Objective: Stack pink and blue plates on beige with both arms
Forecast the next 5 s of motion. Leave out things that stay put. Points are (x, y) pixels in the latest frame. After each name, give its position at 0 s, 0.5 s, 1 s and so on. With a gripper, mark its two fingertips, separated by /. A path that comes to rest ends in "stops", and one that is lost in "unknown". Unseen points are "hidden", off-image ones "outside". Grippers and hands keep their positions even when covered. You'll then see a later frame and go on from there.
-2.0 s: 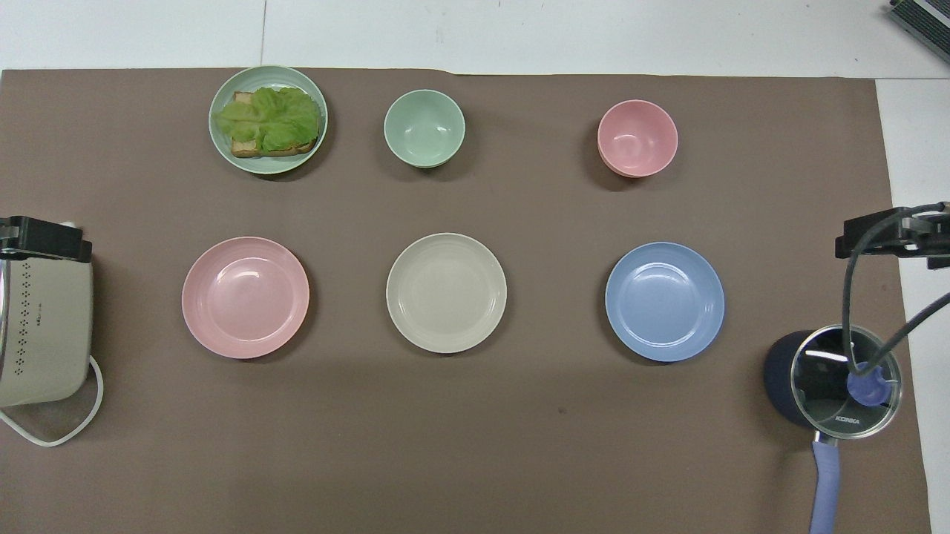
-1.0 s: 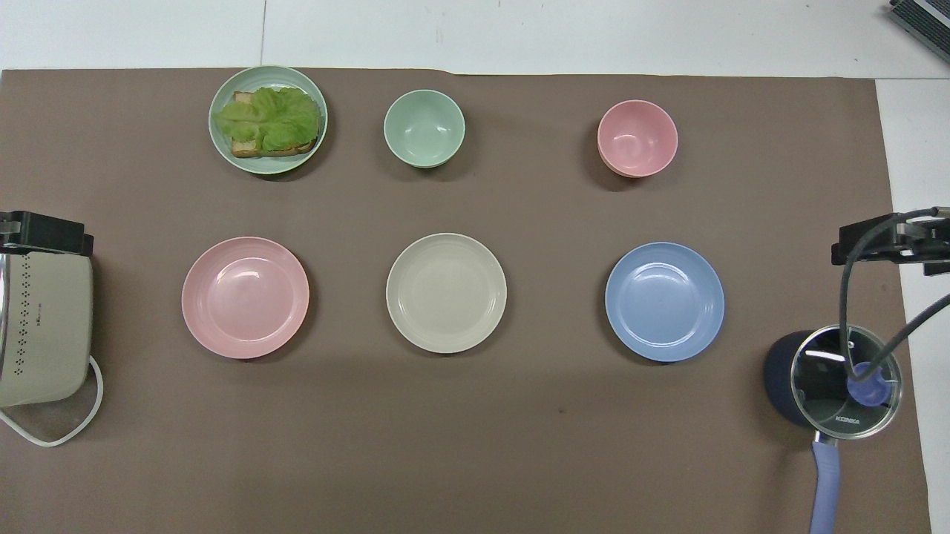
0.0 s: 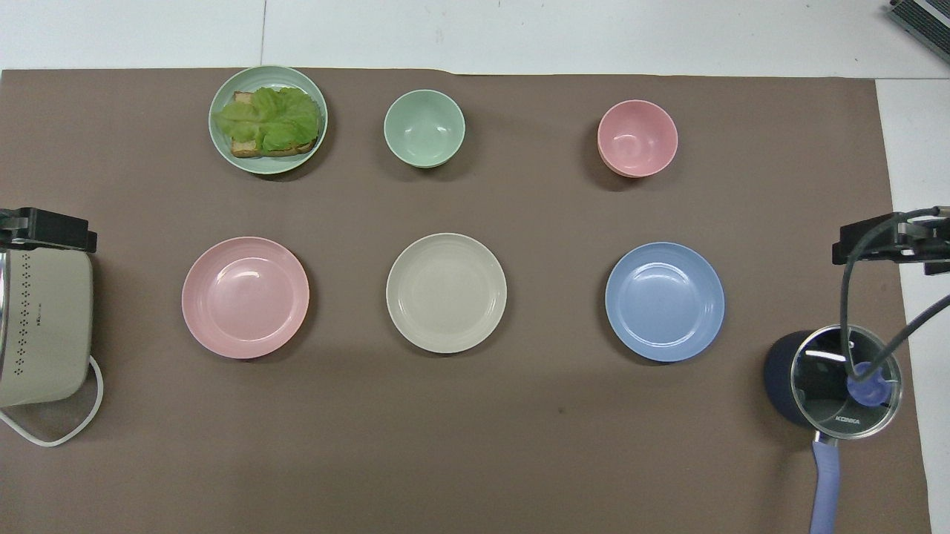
pink plate: (245, 297) (245, 297) (245, 297) (245, 297) (245, 297) (245, 297) (244, 295) (243, 288) (285, 282) (401, 280) (446, 275)
robot's left gripper: (86, 238)/outside (121, 231)/(47, 234) (166, 257)/(103, 261) (196, 283)/(140, 285) (205, 293)/(152, 293) (197, 289)/(163, 288) (175, 284)/(173, 284) (150, 268)/(148, 268) (211, 276)/(209, 276) (343, 277)/(342, 278) (381, 274)/(379, 274)

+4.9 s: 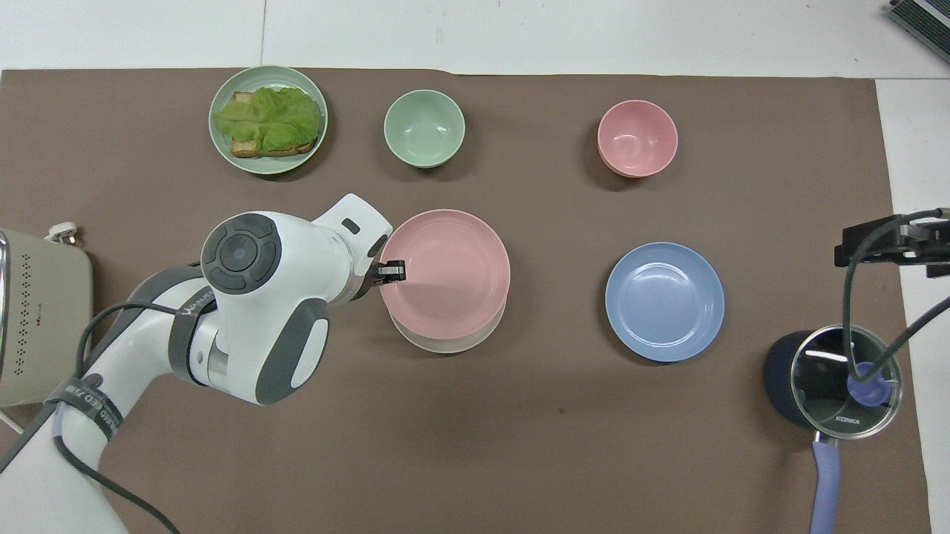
robot's left gripper: (378, 274)/(376, 274) (383, 275)/(381, 275) (381, 283)/(380, 283) (382, 282)/(380, 282) (379, 280)/(377, 280) (393, 275)/(358, 276) (345, 232)/(289, 238) (242, 229)/(178, 234) (168, 262)/(87, 260) (121, 293)/(32, 289) (120, 293)/(31, 289)
robot's right gripper: (929, 265)/(843, 256) (929, 265)/(843, 256) (929, 266)/(843, 256) (930, 266)/(844, 256) (929, 266)/(843, 257) (928, 271)/(842, 261) (928, 272)/(842, 263) (928, 272)/(842, 263) (922, 267)/(837, 258) (845, 270)/(775, 264) (772, 287)/(716, 285)

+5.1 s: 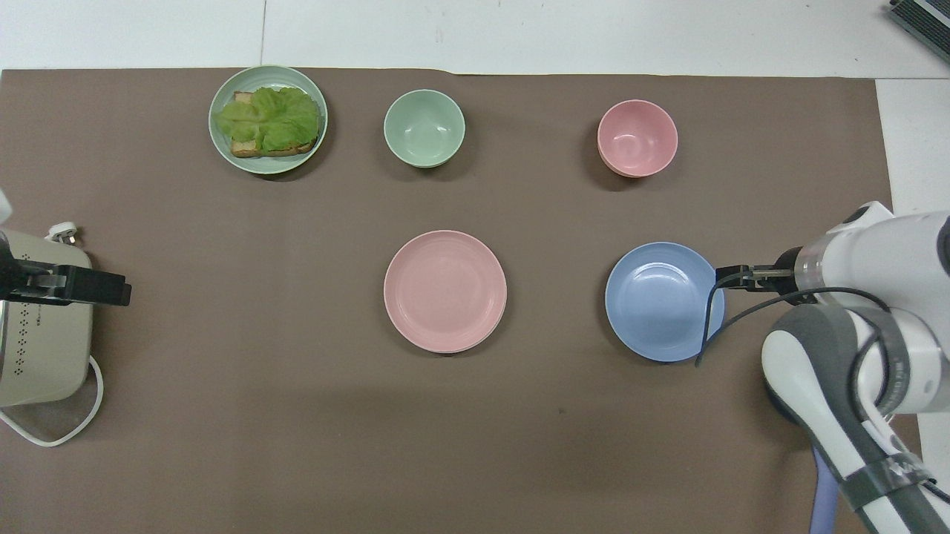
blue plate: (665, 301) (665, 301) (665, 301) (659, 302) (647, 300) (493, 273) (451, 276) (444, 286) stops
robot's left gripper: (120, 293)/(31, 289) (119, 291)/(29, 287) (119, 291)/(30, 287) (119, 291)/(30, 287) (118, 289)/(29, 285) (107, 288)/(17, 286) (100, 288)/(9, 287) (103, 276)/(13, 274) (96, 275)/(5, 274) stops
robot's right gripper: (766, 291)/(712, 290) (744, 291)/(705, 291) (731, 299)/(707, 300) (717, 298)/(715, 298) (666, 292)/(664, 292) (539, 276)/(536, 275) (510, 287)/(508, 287) (509, 291)/(507, 291) (527, 284)/(494, 282) (663, 270)/(603, 264) (837, 281)/(765, 263)

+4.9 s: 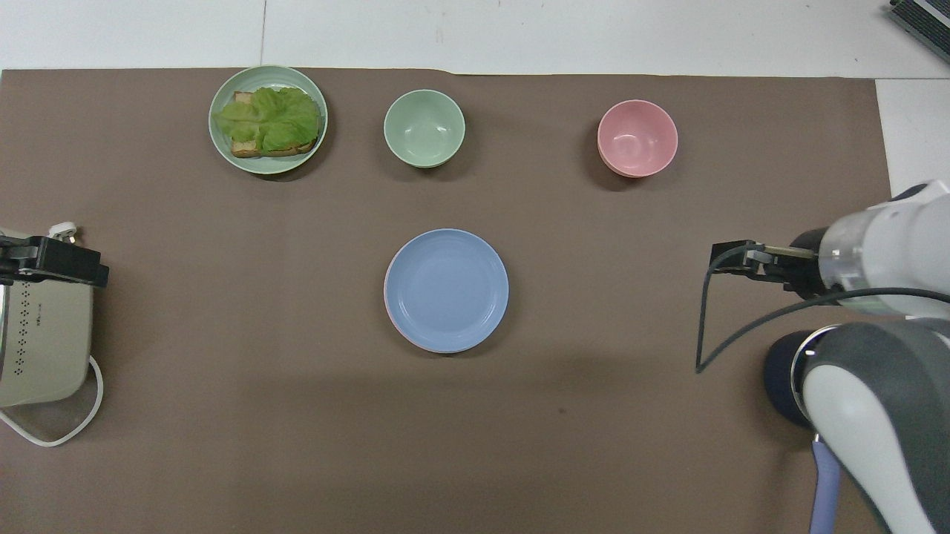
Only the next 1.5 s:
robot's right gripper: (785, 280)/(718, 265) (927, 274)/(842, 256) (926, 253)/(838, 238) (925, 252)/(838, 238)

